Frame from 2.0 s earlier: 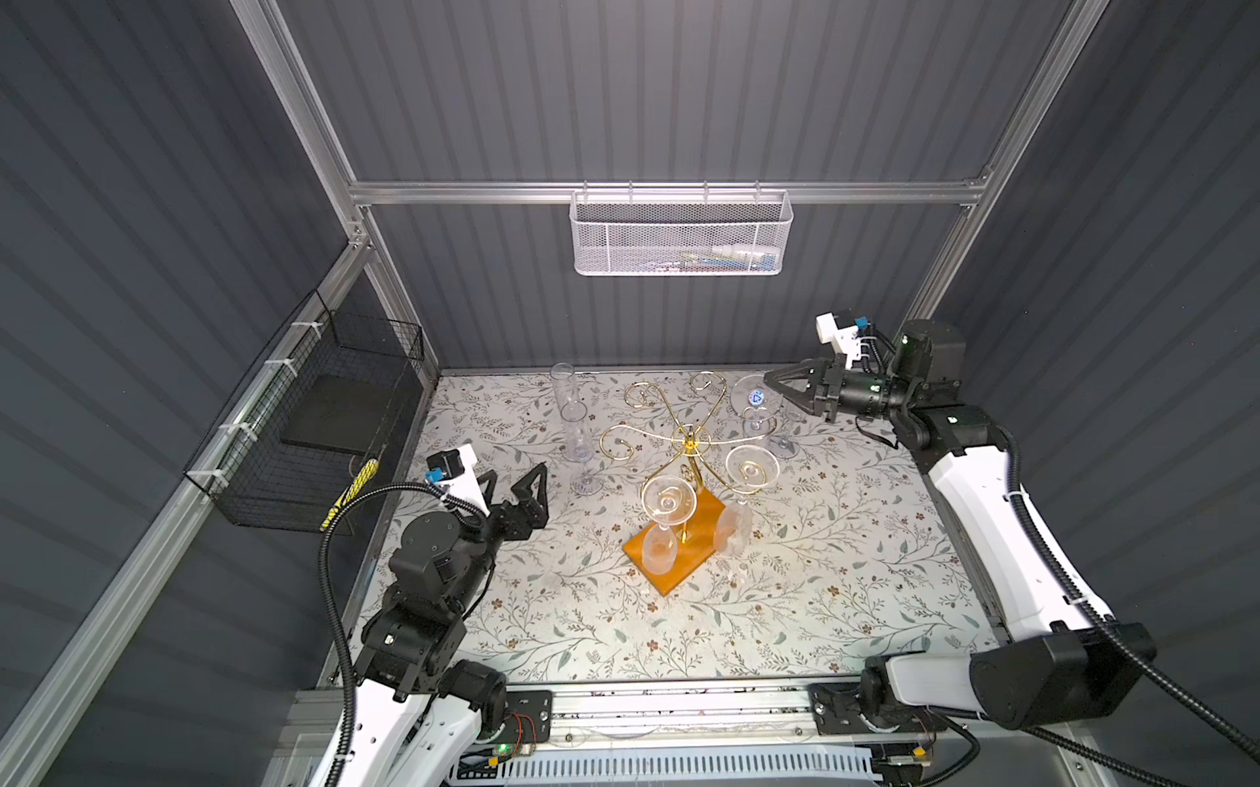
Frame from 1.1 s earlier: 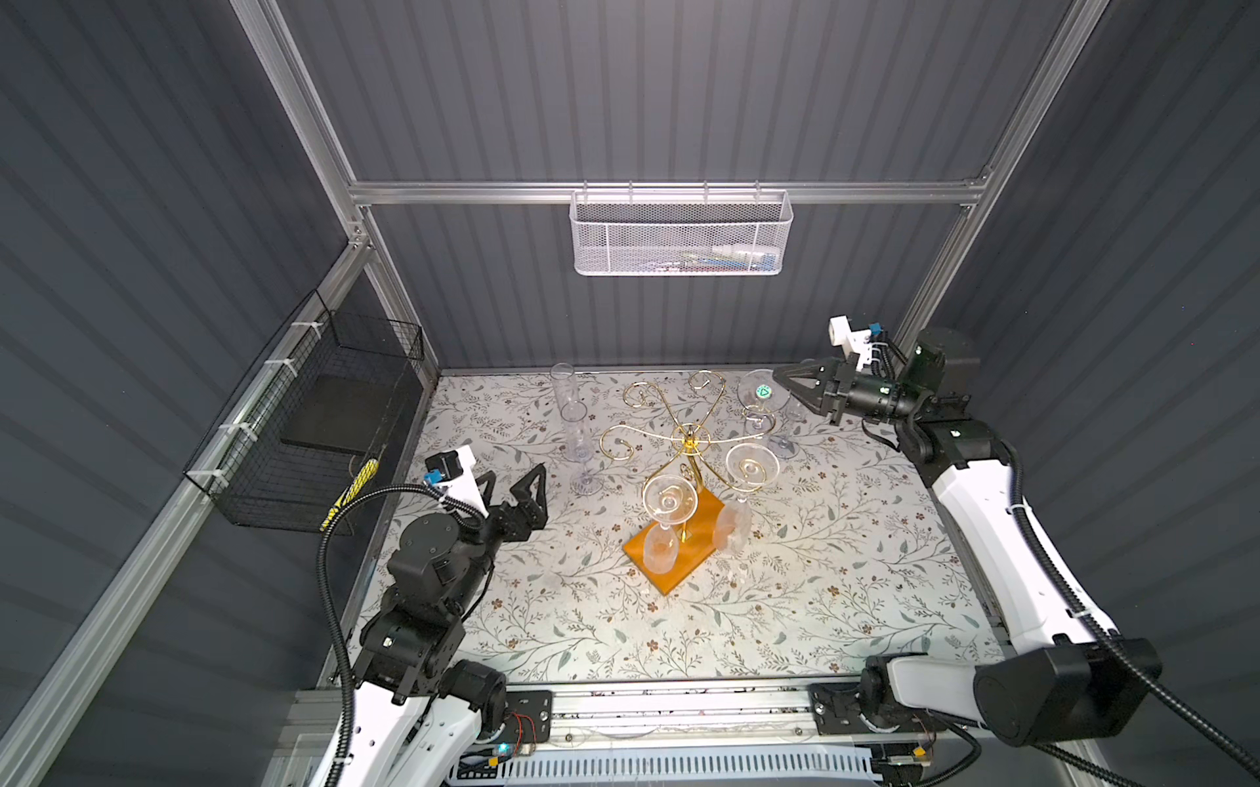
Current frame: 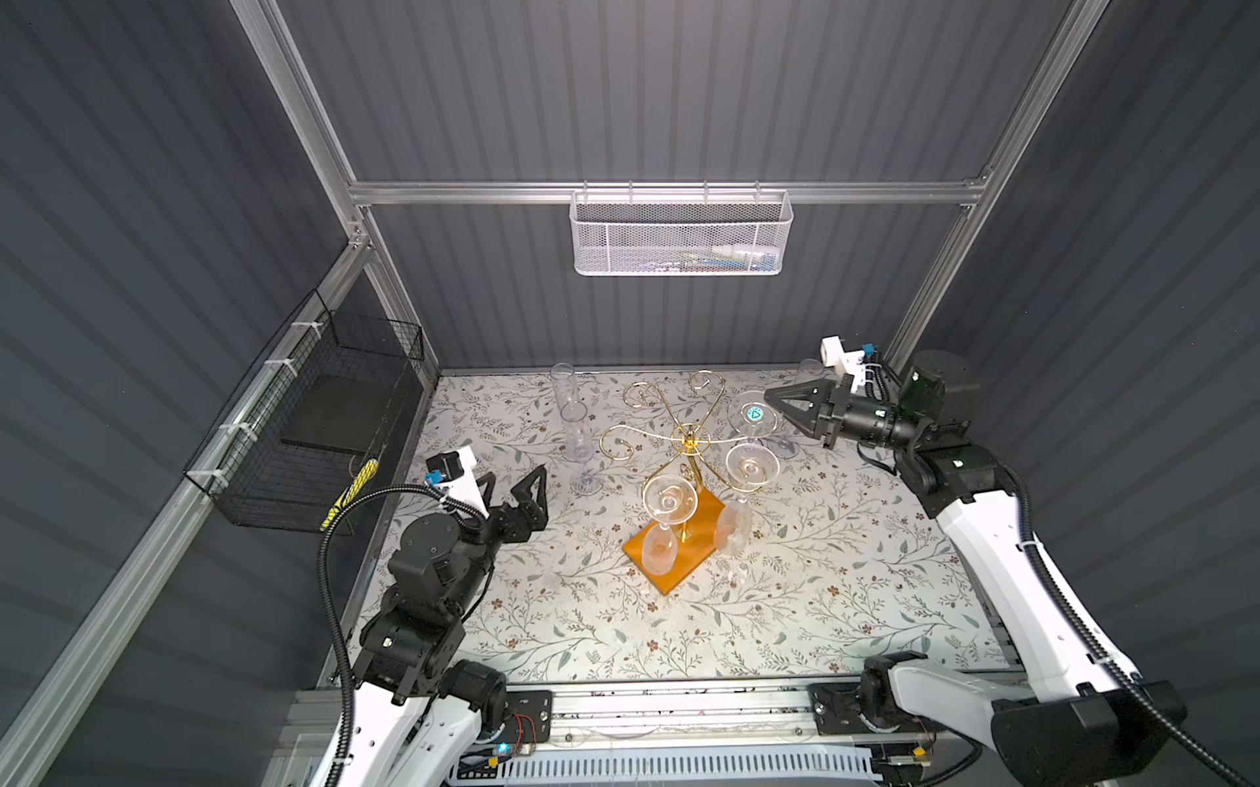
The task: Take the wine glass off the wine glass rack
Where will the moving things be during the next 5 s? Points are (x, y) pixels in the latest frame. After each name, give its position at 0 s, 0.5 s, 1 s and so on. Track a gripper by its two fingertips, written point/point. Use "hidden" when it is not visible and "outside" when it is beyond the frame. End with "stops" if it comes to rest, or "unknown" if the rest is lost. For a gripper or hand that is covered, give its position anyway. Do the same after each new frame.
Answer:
clear champagne flute: (748, 443) (728, 417) (758, 386) (791, 354) (817, 315) (808, 311) (786, 312) (734, 315) (709, 323) (703, 324) (696, 319)
robot's left gripper: (495, 475)/(543, 469) (487, 478)/(536, 472) (478, 473)/(528, 465) (501, 450)/(537, 431) (540, 416)/(559, 393) (581, 389)/(588, 365) (607, 371)/(609, 347) (680, 387)/(684, 372) (717, 405)/(719, 401) stops
robot's right gripper: (765, 397)/(765, 398) (741, 372)/(741, 373) (772, 336)/(772, 337) (806, 320)/(806, 320) (832, 331)/(833, 330) (829, 386)/(829, 383) (809, 405)/(809, 402) (767, 438)/(767, 435) (739, 447)/(739, 444) (730, 456)/(731, 453) (733, 498)/(741, 418)

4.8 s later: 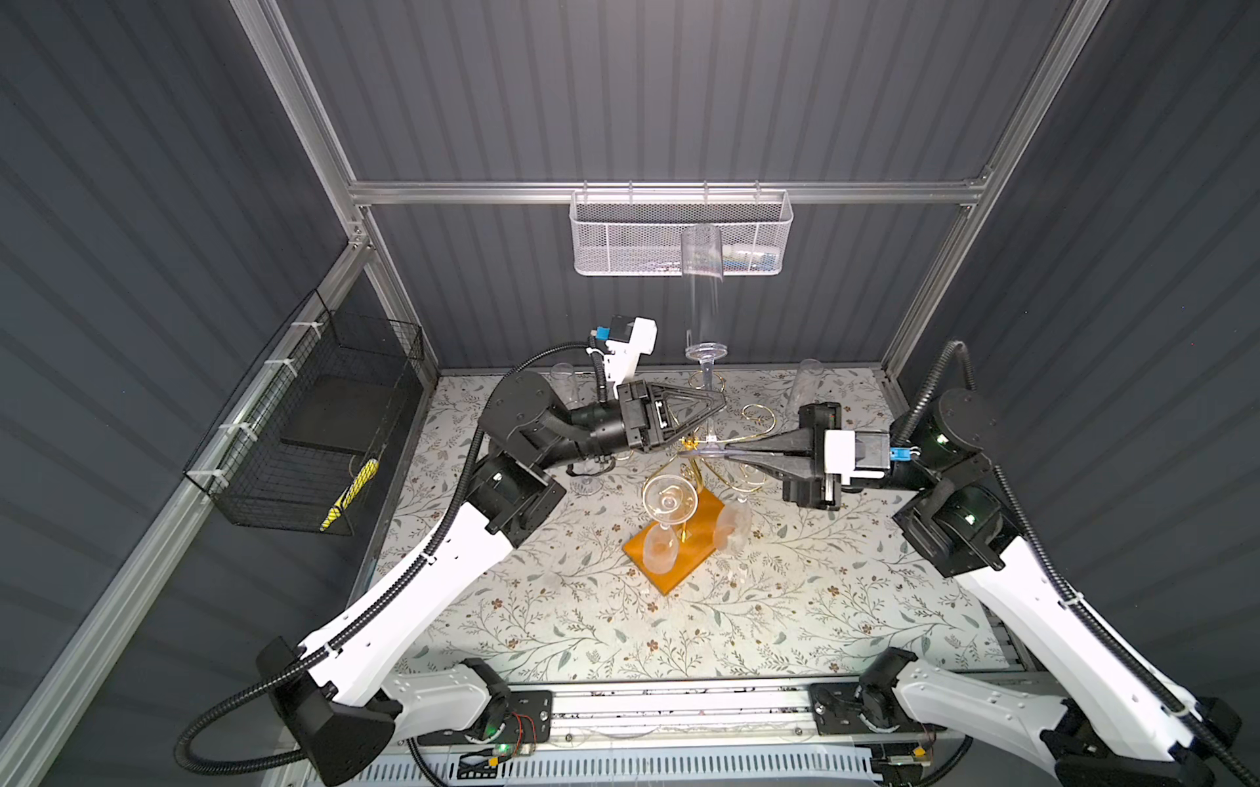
clear champagne flute: (705, 321) (686, 317) (670, 306) (687, 316) (702, 324) (710, 328) (714, 330) (727, 331) (818, 333) (882, 363) (892, 398)
robot's left gripper: (723, 402)/(723, 400) (713, 406)/(714, 406) (678, 386)/(681, 388) (673, 384)/(677, 387) (679, 384)/(682, 387) (682, 392)/(685, 395) (684, 395)/(687, 398) (675, 383)/(694, 404) (636, 383)/(666, 421) (577, 417)/(613, 451) (571, 422)/(608, 452)
robot's right gripper: (731, 459)/(731, 456) (754, 477)/(782, 390) (800, 379)/(845, 335) (764, 378)/(802, 342) (720, 349)/(748, 320) (699, 315)/(720, 295) (693, 307)/(705, 296) (696, 305)/(708, 294) (783, 294)/(800, 276) (866, 342)/(895, 325) (877, 373)/(909, 363)

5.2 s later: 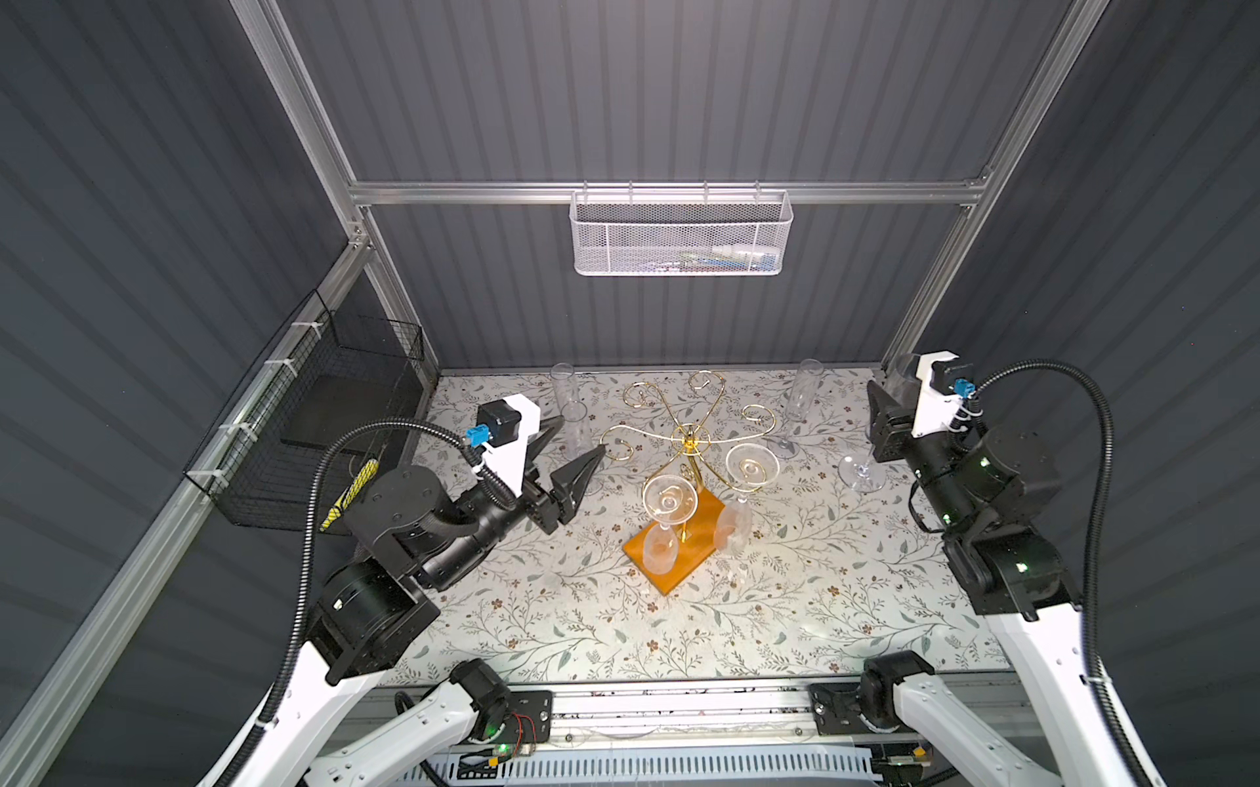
clear champagne flute: (884, 407) (872, 407) (860, 407) (851, 403) stops
robot's left gripper: (569, 420)/(606, 449) (551, 404)/(594, 420) (533, 393)/(580, 399) (535, 389)/(585, 396) (533, 388)/(585, 394) (538, 391)/(590, 398) (541, 390)/(593, 397) (541, 390)/(593, 397) (541, 390)/(594, 398) (507, 411)/(563, 418) (514, 447)/(564, 456)
robot's right gripper: (872, 380)/(903, 374) (869, 379)/(895, 377) (853, 375)/(876, 373) (846, 368)/(868, 366) (841, 369)/(862, 368) (839, 371)/(859, 369) (838, 372)/(859, 369) (833, 373)/(863, 369) (832, 370)/(879, 365) (865, 351)/(922, 349) (883, 384)/(935, 397)

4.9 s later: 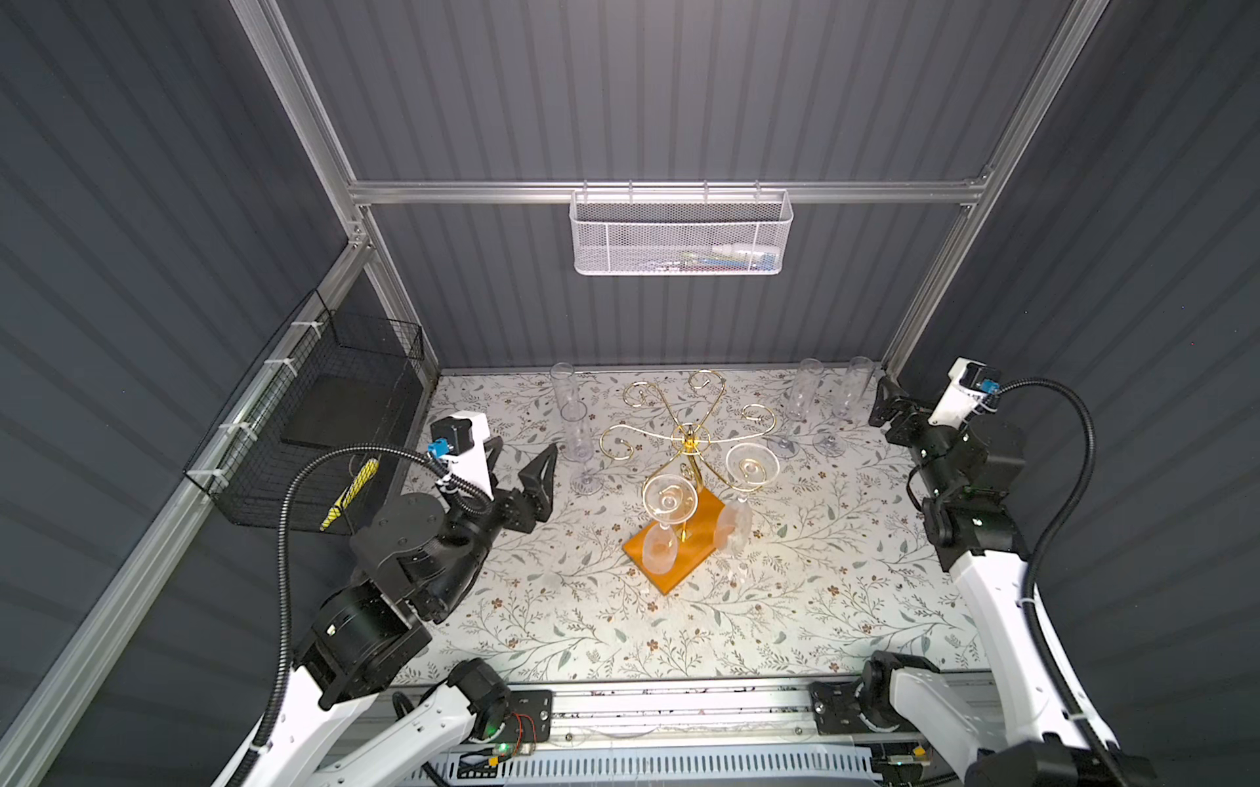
frosted tulip-shaped wine glass: (738, 512) (738, 512) (738, 512) (738, 512) (738, 512) (738, 512) (729, 507) (736, 502) (744, 507) (732, 505) (722, 490)
robot's left gripper: (507, 440)/(558, 449) (545, 470)/(587, 477) (616, 493)/(641, 489) (590, 493)/(612, 485) (570, 490)/(596, 481) (563, 491)/(589, 481) (557, 491)/(582, 481) (554, 493)/(580, 483) (554, 492)/(581, 481) (552, 493)/(579, 482) (543, 497)/(569, 486)
robot's right gripper: (882, 378)/(937, 387) (865, 424)/(911, 439) (846, 436)/(883, 451) (827, 450)/(837, 463) (786, 464)/(789, 471) (769, 458)/(772, 465) (767, 457)/(767, 458) (771, 456)/(771, 457) (780, 455)/(780, 456) (764, 457)/(764, 458) (744, 426)/(745, 428)

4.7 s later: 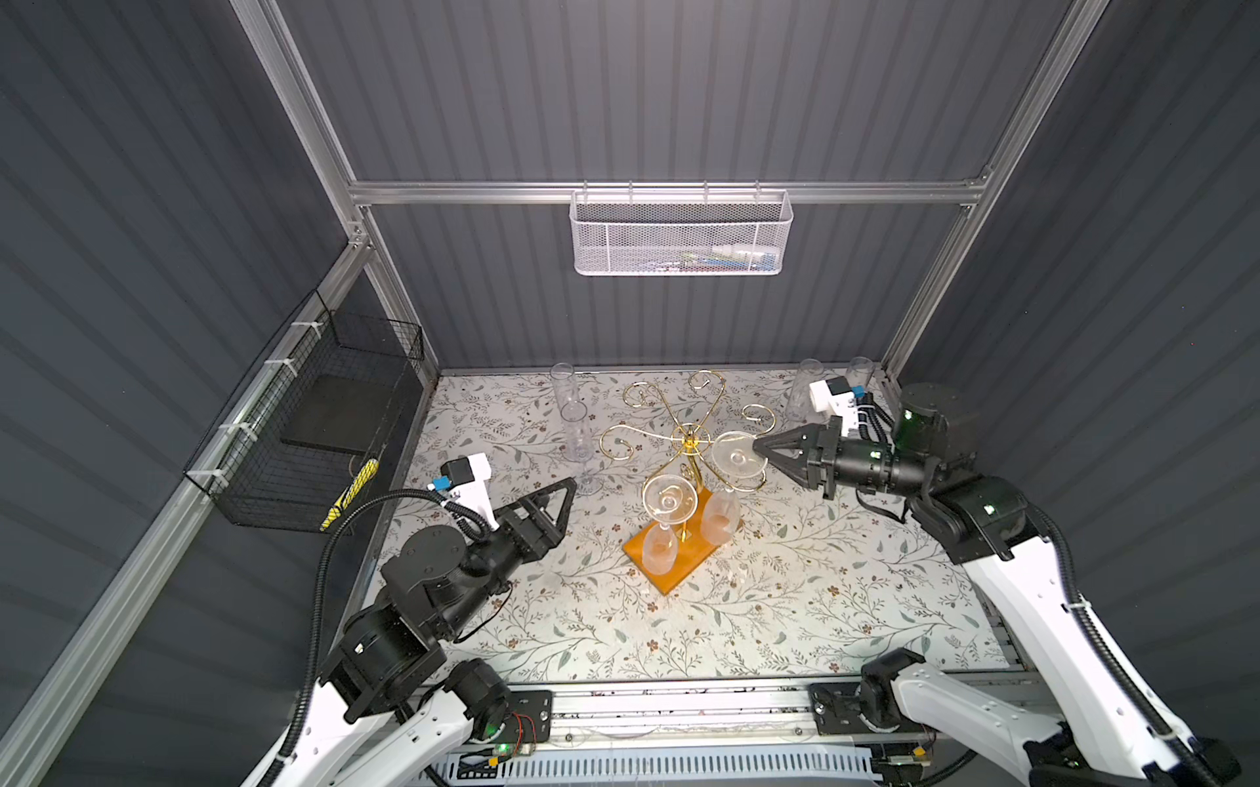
frosted tulip-shaped wine glass: (724, 502) (721, 482) (775, 442) (817, 391) (796, 319) (731, 321) (694, 328) (687, 331) (662, 324) (637, 323) (662, 345)
robot's left gripper: (549, 494)/(576, 483) (538, 499)/(564, 487) (542, 493)/(570, 482) (597, 422)/(626, 418) (677, 382)/(693, 379) (713, 379)/(718, 373) (717, 382)/(717, 380) (713, 386)/(713, 385) (699, 389)/(700, 390) (640, 379)/(644, 382) (644, 399)/(648, 404)
robot's right gripper: (754, 445)/(754, 446) (747, 424)/(747, 425) (804, 425)/(804, 426) (861, 389)/(861, 388) (836, 386)/(837, 383) (781, 433)/(782, 429) (742, 442)/(742, 439) (735, 449)/(736, 446) (741, 433)/(775, 350) (728, 356)/(750, 291) (671, 356)/(686, 305)

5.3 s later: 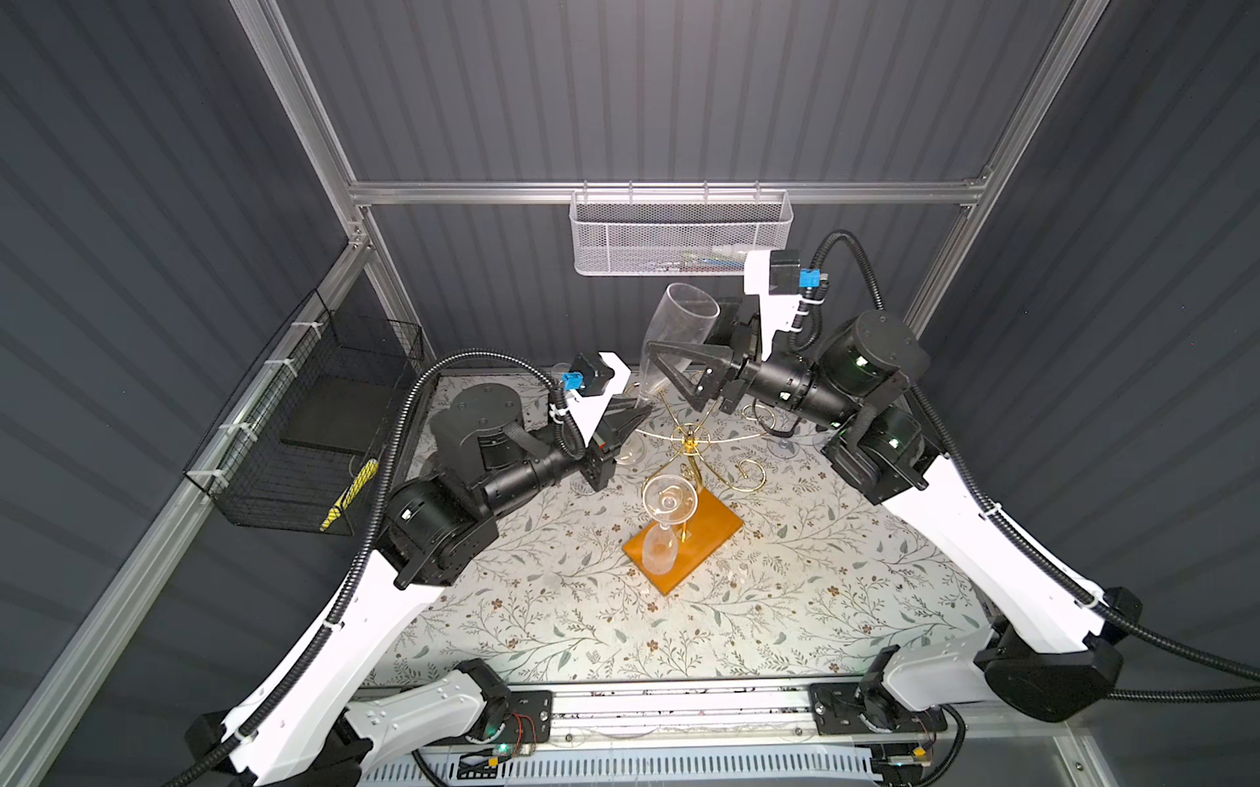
frosted tulip-shaped wine glass: (671, 350) (677, 356) (759, 347) (831, 346) (823, 385) (814, 423) (805, 445) stops
robot's left gripper: (645, 404)/(649, 409) (647, 410)/(651, 415) (610, 392)/(643, 427) (551, 413)/(590, 443) (552, 417)/(592, 441) (559, 417)/(598, 434) (569, 420)/(607, 435) (566, 422)/(604, 437) (566, 424)/(605, 439) (572, 436)/(610, 449) (552, 453)/(588, 461)
robot's right gripper: (655, 354)/(669, 311) (652, 349)/(661, 322) (684, 343)/(697, 311) (822, 332)/(856, 306) (818, 401)/(850, 387) (814, 420)/(842, 414) (802, 417)/(828, 411) (797, 423)/(821, 417) (785, 427)/(827, 416) (799, 412)/(848, 402) (854, 394)/(903, 396)

